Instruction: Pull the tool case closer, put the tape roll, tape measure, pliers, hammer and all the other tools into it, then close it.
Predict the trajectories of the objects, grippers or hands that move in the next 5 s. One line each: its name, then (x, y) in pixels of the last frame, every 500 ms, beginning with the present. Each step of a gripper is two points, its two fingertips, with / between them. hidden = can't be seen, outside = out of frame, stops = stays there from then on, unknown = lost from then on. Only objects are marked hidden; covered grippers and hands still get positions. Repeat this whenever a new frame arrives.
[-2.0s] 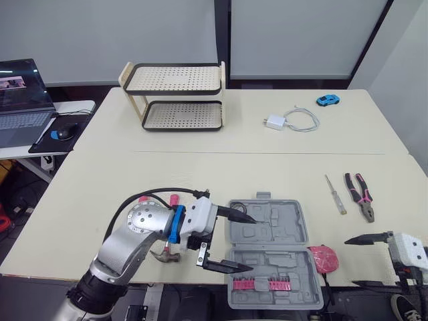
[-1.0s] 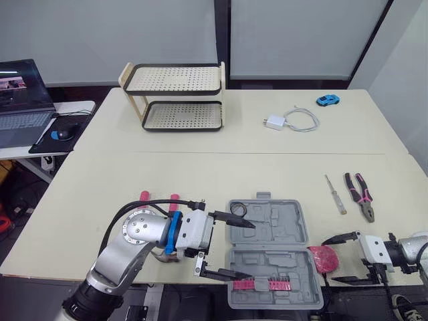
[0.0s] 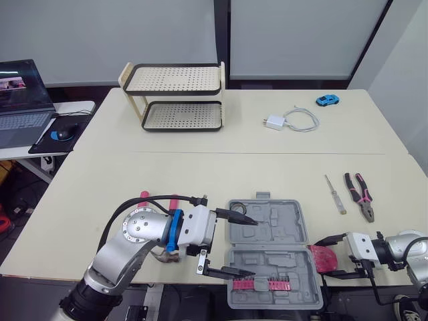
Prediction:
pink tape measure: (322, 258) (334, 255) (321, 241) (309, 228) (296, 214) (290, 215) stops
left gripper: (258, 224)/(255, 274) (257, 222)/(255, 270) (250, 214)/(251, 259) (243, 206)/(247, 247) (237, 198)/(243, 235) (237, 198)/(243, 235) (238, 198)/(243, 236) (239, 199)/(244, 237) (241, 199)/(246, 238) (245, 196)/(248, 235) (248, 189)/(253, 227)
right gripper: (312, 245)/(320, 273) (324, 241)/(332, 270) (313, 230)/(319, 254) (303, 218)/(306, 239) (292, 206)/(293, 224) (286, 207)/(287, 225) (284, 206)/(285, 225) (283, 202)/(284, 226) (282, 195)/(283, 219) (282, 193)/(281, 205) (281, 200)/(280, 213)

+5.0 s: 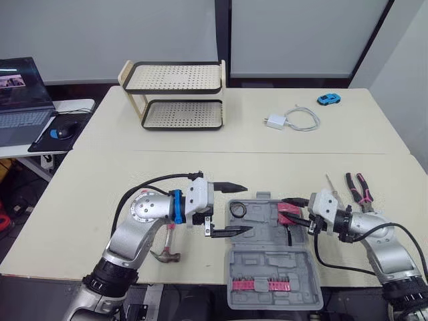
left gripper: (248, 189)/(253, 227) (248, 190)/(253, 227) (247, 191)/(251, 228) (246, 191)/(250, 229) (177, 181)/(187, 211) (101, 182)/(118, 203) (68, 192)/(89, 210) (79, 183)/(99, 203) (87, 192)/(106, 212) (150, 172)/(165, 199) (230, 154)/(238, 190)
right gripper: (281, 200)/(280, 213) (282, 206)/(278, 217) (282, 204)/(277, 214) (283, 204)/(279, 214) (333, 198)/(323, 219) (392, 191)/(377, 219) (425, 190)/(408, 217) (415, 191)/(398, 217) (355, 174)/(342, 203) (380, 191)/(361, 214) (420, 215)/(392, 231)

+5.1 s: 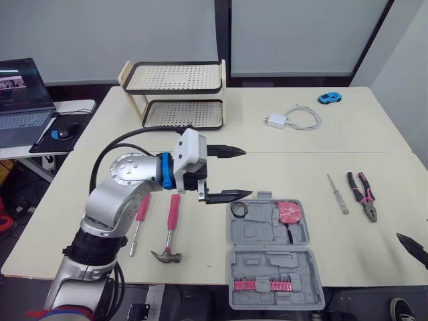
black and pink pliers: (361, 197) (361, 197) (361, 197) (361, 197) (361, 197) (361, 197) (361, 195) (349, 192) (328, 188) (308, 195) (288, 209)
left gripper: (247, 153)/(253, 192) (255, 153)/(262, 192) (264, 157)/(271, 197) (267, 160)/(276, 200) (267, 161)/(276, 201) (267, 161)/(276, 202) (267, 162)/(277, 202) (249, 170)/(256, 210) (217, 183)/(222, 222) (203, 191)/(206, 231) (201, 197)/(202, 238)
right gripper: (425, 219)/(396, 233) (417, 216)/(387, 225) (398, 212)/(370, 216) (383, 207)/(359, 210) (377, 204)/(355, 207) (371, 202)/(355, 204) (368, 201)/(358, 203) (357, 196)/(351, 201) (339, 188)/(335, 198) (321, 193)/(318, 204) (303, 205)/(301, 216)

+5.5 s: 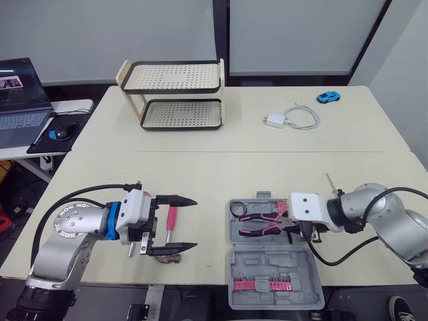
black and pink pliers: (269, 223) (267, 227) (265, 227) (260, 229) stops
right gripper: (285, 217)/(283, 229) (280, 221)/(279, 231) (278, 221)/(277, 231) (273, 222)/(272, 231) (272, 222)/(271, 232) (272, 223)/(270, 233) (272, 216)/(272, 238) (269, 211)/(269, 242) (259, 217)/(258, 232) (259, 222)/(259, 228) (261, 223)/(261, 228)

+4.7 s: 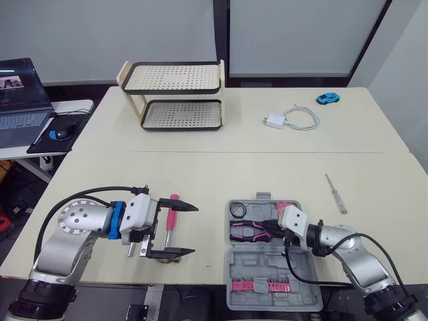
pink tape measure: (288, 213) (288, 213) (288, 213) (288, 213) (288, 213) (289, 214) (289, 214) (290, 215) (289, 211) (287, 203) (285, 195)
black and pink pliers: (259, 231) (259, 231) (259, 231) (259, 231) (259, 231) (260, 232) (260, 232) (261, 233) (261, 227) (259, 218) (257, 209)
grey tool case: (271, 255) (271, 255) (271, 255) (271, 255) (271, 255) (271, 256) (272, 256) (272, 257) (270, 250) (268, 240) (265, 229)
left gripper: (199, 210)/(196, 251) (199, 210)/(196, 251) (157, 191)/(161, 224) (84, 192)/(99, 215) (119, 207)/(128, 220) (184, 230)/(184, 232) (205, 236)/(206, 238) (225, 242)/(227, 244) (233, 238)/(235, 240) (232, 228)/(234, 230) (231, 217)/(233, 219)
right gripper: (261, 223)/(261, 227) (261, 223)/(261, 228) (304, 205)/(302, 227) (393, 196)/(382, 223) (370, 222)/(363, 239) (321, 245)/(321, 248) (316, 247)/(315, 250) (310, 249)/(309, 251) (306, 243)/(304, 246) (301, 233)/(300, 235) (296, 223)/(295, 225)

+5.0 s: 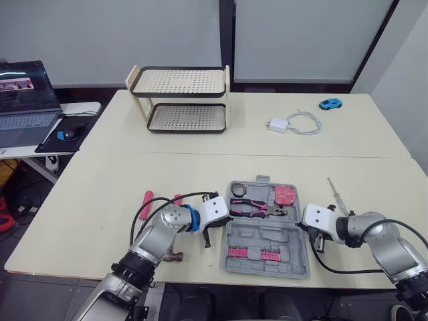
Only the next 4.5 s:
left gripper: (231, 217)/(233, 219) (232, 214)/(234, 216) (232, 212)/(234, 214) (231, 211)/(233, 213) (231, 212)/(233, 214) (230, 212)/(232, 214) (229, 213)/(231, 215) (213, 205)/(215, 208) (142, 183)/(151, 194) (44, 187)/(70, 199)
right gripper: (296, 223)/(295, 225) (296, 219)/(294, 221) (295, 217)/(294, 219) (295, 216)/(293, 218) (294, 216)/(293, 218) (294, 216)/(292, 218) (293, 216)/(292, 218) (308, 217)/(308, 219) (362, 192)/(356, 202) (426, 179)/(408, 203)

